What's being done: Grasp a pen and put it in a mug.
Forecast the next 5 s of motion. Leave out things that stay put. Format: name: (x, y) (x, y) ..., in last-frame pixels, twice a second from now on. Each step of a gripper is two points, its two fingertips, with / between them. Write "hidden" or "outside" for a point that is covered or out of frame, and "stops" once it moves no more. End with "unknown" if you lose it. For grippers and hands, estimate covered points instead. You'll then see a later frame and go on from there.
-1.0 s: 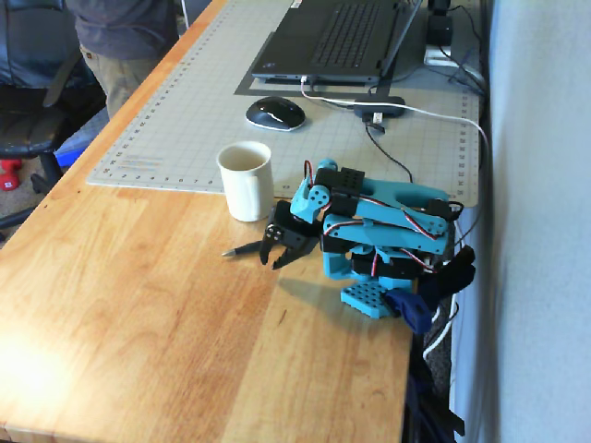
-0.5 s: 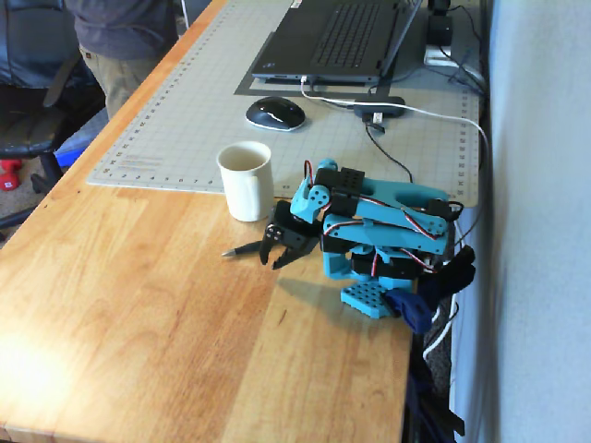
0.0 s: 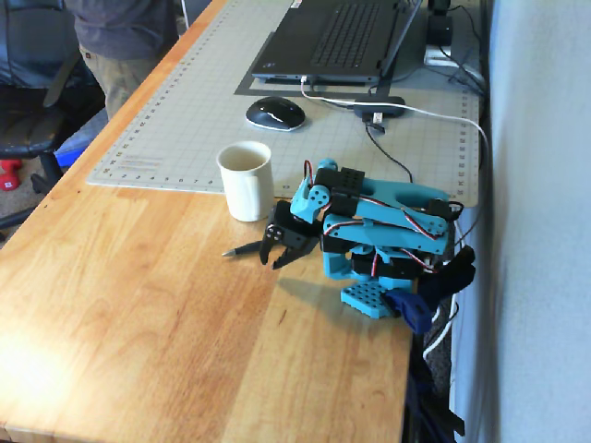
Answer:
black and blue pen: (268, 243) (268, 243) (268, 243) (268, 243) (268, 243) (268, 243) (268, 243) (268, 246) (268, 251) (266, 253) (253, 242)
gripper: (270, 268)/(265, 266) (269, 242)/(265, 238) (274, 247)/(263, 230) (269, 235)/(261, 210) (273, 242)/(266, 218) (268, 248)/(260, 225) (273, 255)/(265, 234) (279, 262)/(271, 241) (280, 262)/(273, 242) (279, 260)/(278, 257) (277, 259)/(276, 255)

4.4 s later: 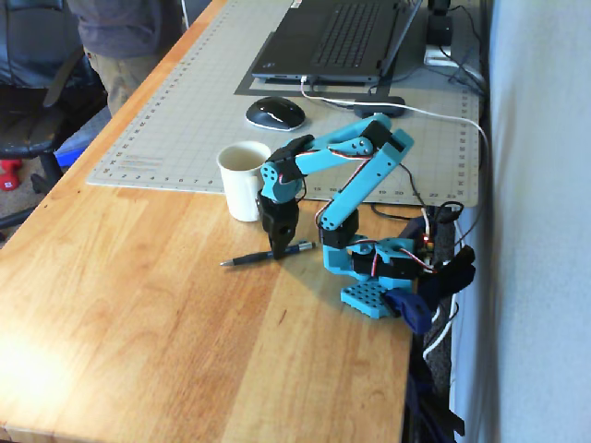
black and blue pen: (269, 255) (256, 244) (243, 234) (211, 211) (205, 128) (214, 105) (229, 124) (232, 148) (235, 160) (238, 164) (243, 163)
gripper: (279, 260)/(278, 256) (279, 261)/(277, 257) (257, 237)/(256, 233) (217, 219)/(216, 214) (184, 137)/(187, 133) (225, 87)/(229, 84) (229, 133)/(232, 129) (231, 154)/(235, 150) (214, 133)/(230, 116) (179, 140)/(179, 127) (207, 204)/(202, 195)

